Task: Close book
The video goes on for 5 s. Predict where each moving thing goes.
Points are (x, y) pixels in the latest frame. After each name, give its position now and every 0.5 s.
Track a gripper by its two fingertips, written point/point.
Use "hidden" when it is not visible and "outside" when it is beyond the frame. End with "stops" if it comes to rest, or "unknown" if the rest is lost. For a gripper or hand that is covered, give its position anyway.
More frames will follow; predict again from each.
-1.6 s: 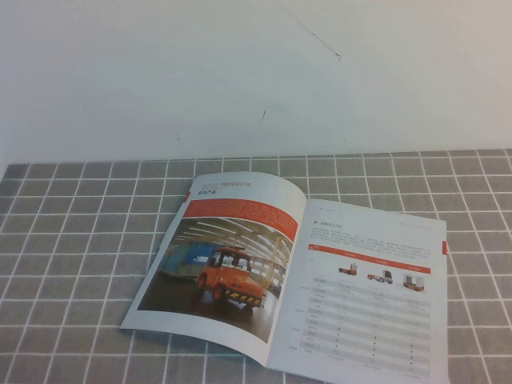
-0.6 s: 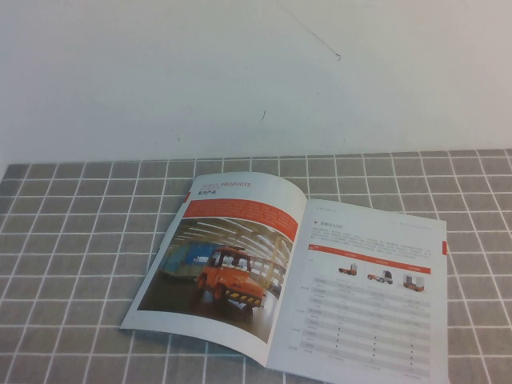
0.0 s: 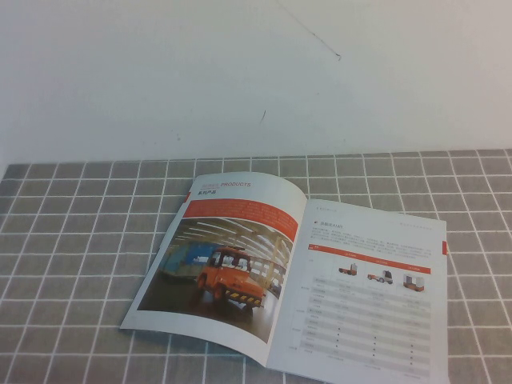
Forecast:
white brochure book with orange vehicles: (291, 277) (291, 277) (291, 277) (291, 277) (291, 277) (291, 277) (291, 277) (291, 277) (293, 277) (299, 276) (306, 276)
left gripper: outside outside outside outside (34, 262)/(35, 281) (118, 215)/(116, 230) (149, 230)/(147, 242) (156, 233)/(154, 245) (160, 233)/(158, 245) (176, 240)/(173, 252) (192, 247)/(189, 259)
right gripper: outside outside outside outside outside (462, 252)/(466, 268) (407, 303)/(410, 319) (404, 313)/(406, 328) stops

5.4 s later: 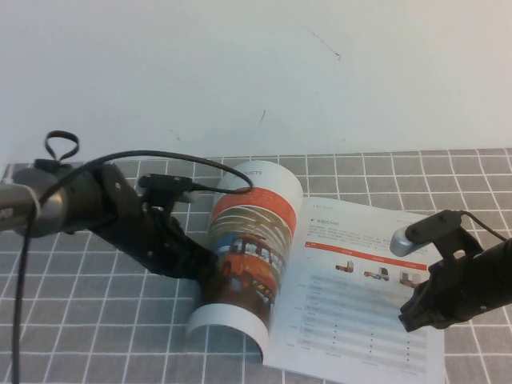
white brochure book with orange vehicles: (318, 275) (335, 281) (351, 287) (364, 292) stops
left gripper: (218, 258)/(214, 271) (247, 224)/(243, 238) (276, 191)/(272, 206) (286, 160)/(281, 180) (217, 142)/(206, 183) (116, 220)/(104, 225) (79, 283)/(68, 275) (81, 308)/(70, 300) (81, 313)/(71, 306) (43, 305)/(31, 299) outside
right gripper: (402, 309)/(403, 324) (424, 285)/(427, 301) (447, 262)/(452, 277) (461, 254)/(467, 269) (438, 306)/(444, 319) outside outside outside outside outside outside

